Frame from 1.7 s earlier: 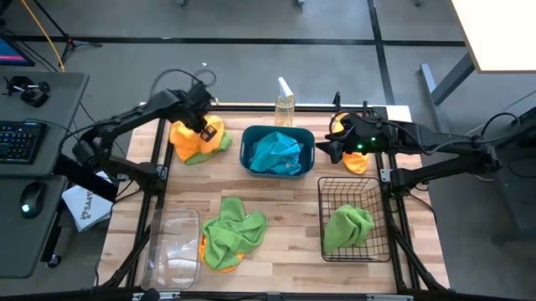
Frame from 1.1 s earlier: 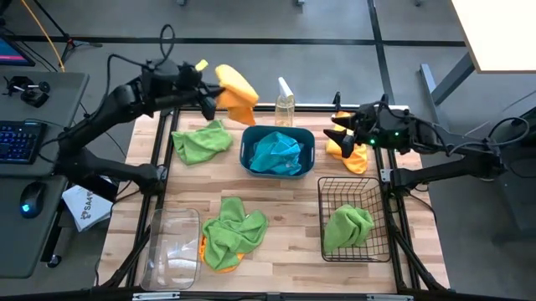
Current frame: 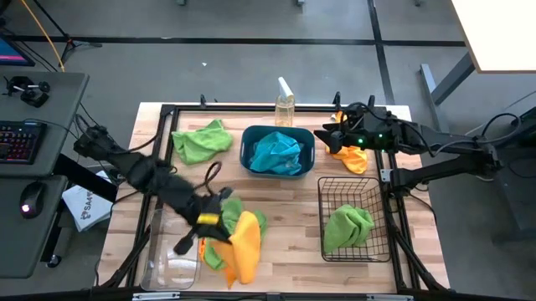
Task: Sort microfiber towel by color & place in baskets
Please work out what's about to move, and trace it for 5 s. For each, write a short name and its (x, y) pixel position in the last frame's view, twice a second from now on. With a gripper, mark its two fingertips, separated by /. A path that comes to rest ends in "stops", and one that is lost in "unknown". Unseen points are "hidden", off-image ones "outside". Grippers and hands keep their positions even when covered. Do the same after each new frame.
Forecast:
orange microfiber towel: (239, 247) (182, 241) (177, 235) (178, 249) stops
green microfiber towel: (201, 143) (201, 143) (201, 143) (201, 143) (201, 143) (201, 143) (201, 143) (200, 144) (206, 144) (230, 133) (256, 158)
robot's left gripper: (231, 243)/(231, 243) (173, 239)/(173, 239) (162, 237)/(162, 237) (171, 253)/(170, 254) (178, 240)/(177, 253) (198, 162)/(205, 174) (198, 136)/(208, 144) (199, 143)/(208, 151) (208, 151)/(208, 151) (217, 134)/(217, 134) (247, 159)/(247, 159)
robot's right gripper: (314, 132)/(322, 127) (313, 138)/(321, 131) (313, 138)/(321, 130) (313, 138)/(321, 130) (313, 138)/(321, 130) (314, 134)/(322, 129) (309, 134)/(319, 131) (300, 139)/(312, 133) (298, 147)/(309, 137) (268, 158)/(273, 144) (261, 168)/(266, 152)

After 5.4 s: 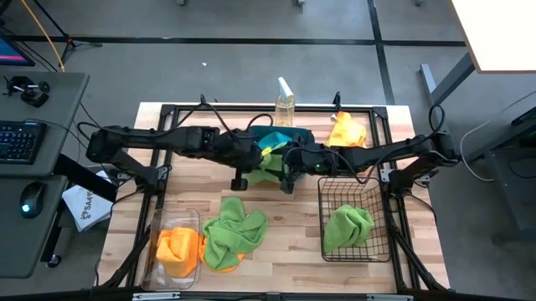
green microfiber towel: (265, 166) (268, 175) (312, 180) (353, 215) (351, 222) (350, 227) stops
green microfiber towel: (233, 233) (233, 233) (233, 233) (233, 233) (233, 233) (233, 233) (233, 233) (233, 234) (233, 234) (235, 216) (248, 177)
orange microfiber towel: (222, 248) (222, 248) (222, 248) (222, 248) (222, 248) (222, 248) (222, 248) (222, 248) (222, 247) (222, 238) (224, 223)
robot's left gripper: (261, 167)/(261, 167) (267, 166)/(266, 168) (233, 126)/(235, 139) (227, 121)/(230, 131) (228, 120)/(231, 131) (228, 120)/(231, 131) (232, 146)/(233, 156) (230, 199)/(226, 210) (234, 200)/(231, 210) (229, 193)/(229, 193) (247, 150)/(247, 150)
robot's right gripper: (265, 170)/(270, 154) (269, 173)/(269, 171) (313, 173)/(313, 173) (360, 203)/(360, 203) (346, 229)/(347, 228) (353, 228)/(356, 215) (333, 214)/(338, 196) (320, 207)/(326, 189) (321, 208)/(326, 189) (315, 210)/(319, 192) (279, 181)/(283, 161)

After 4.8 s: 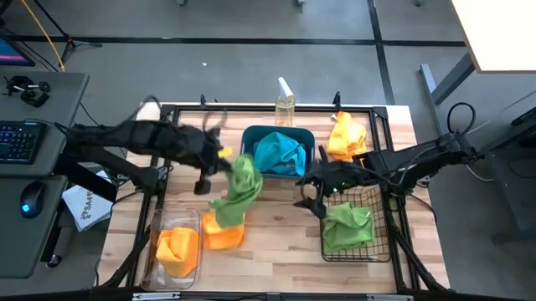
green microfiber towel: (238, 191) (263, 155) (269, 150) (308, 151) (344, 196) (349, 223) stops
orange microfiber towel: (223, 227) (226, 218) stops
robot's left gripper: (234, 169)/(234, 169) (263, 137)/(263, 138) (262, 118)/(263, 118) (220, 87)/(226, 98) (223, 102)/(228, 112) (226, 106)/(232, 116) (226, 106)/(232, 116) (226, 106)/(231, 115) (232, 153)/(233, 163) (228, 203)/(227, 213) (230, 211)/(230, 226)
robot's right gripper: (294, 204)/(296, 185) (264, 158)/(273, 137) (258, 141)/(260, 135) (314, 136)/(314, 135) (338, 190)/(338, 190) (360, 227)/(360, 227) (348, 228)/(349, 227) (357, 224)/(364, 211) (322, 189)/(333, 175) (319, 177)/(329, 163) (321, 175)/(331, 161)

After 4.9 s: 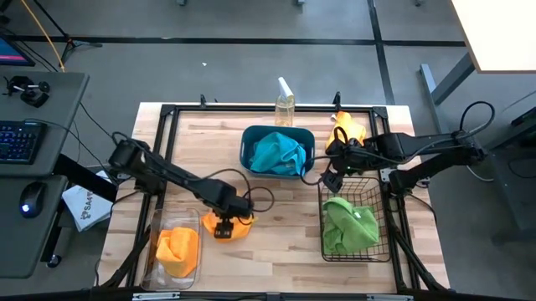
orange microfiber towel: (228, 218) (231, 211) (195, 216) (183, 227) (179, 239) (176, 249) stops
robot's left gripper: (230, 212)/(228, 226) (233, 213)/(233, 214) (197, 211)/(197, 212) (167, 230)/(167, 230) (185, 238)/(185, 238) (175, 253)/(175, 254) (168, 246)/(167, 257) (193, 214)/(192, 226) (227, 142)/(232, 154) (236, 139)/(240, 149) (231, 120)/(234, 135)
robot's right gripper: (321, 175)/(331, 161) (321, 175)/(332, 161) (314, 167)/(325, 155) (313, 164)/(325, 152) (313, 164)/(325, 151) (313, 163)/(325, 150) (314, 163)/(326, 150) (326, 155)/(342, 147) (342, 133)/(358, 135) (340, 146)/(354, 147) (349, 144)/(350, 143)

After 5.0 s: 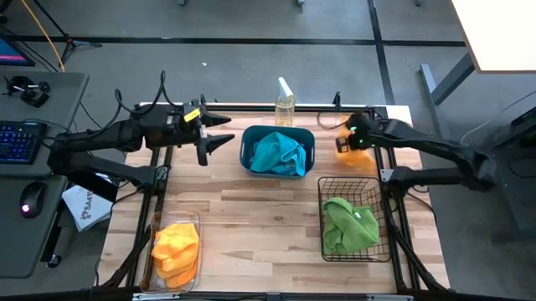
orange microfiber towel with white tag: (355, 147) (327, 100) (280, 128) (266, 133) (260, 135) (262, 135) (261, 134) (260, 132) (252, 119) (215, 160) (176, 239)
robot's left gripper: (231, 120)/(234, 135) (255, 127)/(257, 141) (249, 137)/(245, 149) (242, 131)/(239, 146) (247, 134)/(242, 150) (260, 139)/(252, 154) (270, 147)/(258, 161) (270, 141)/(261, 154) (261, 131)/(260, 131) (214, 169)/(214, 169) (165, 239)/(165, 239)
robot's right gripper: (349, 144)/(350, 143) (331, 107)/(331, 107) (286, 134)/(286, 134) (274, 139)/(274, 139) (268, 140)/(268, 140) (271, 141)/(271, 141) (266, 142)/(266, 142) (265, 143)/(265, 142) (268, 146)/(271, 133) (288, 134)/(294, 119) (287, 128)/(296, 116)

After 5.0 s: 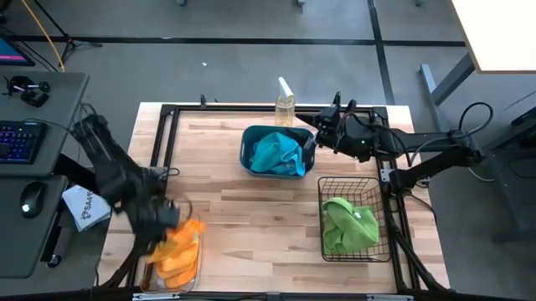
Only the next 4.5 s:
orange microfiber towel with white tag: (176, 239) (174, 233) (174, 236) (176, 245) (178, 249) stops
robot's left gripper: (165, 239)/(165, 239) (177, 244)/(177, 244) (165, 232)/(165, 232) (174, 245)/(174, 245) (177, 243)/(177, 243) (183, 240)/(178, 244) (181, 224)/(176, 233) (188, 221)/(188, 221) (175, 230)/(175, 230) (173, 238)/(173, 238)

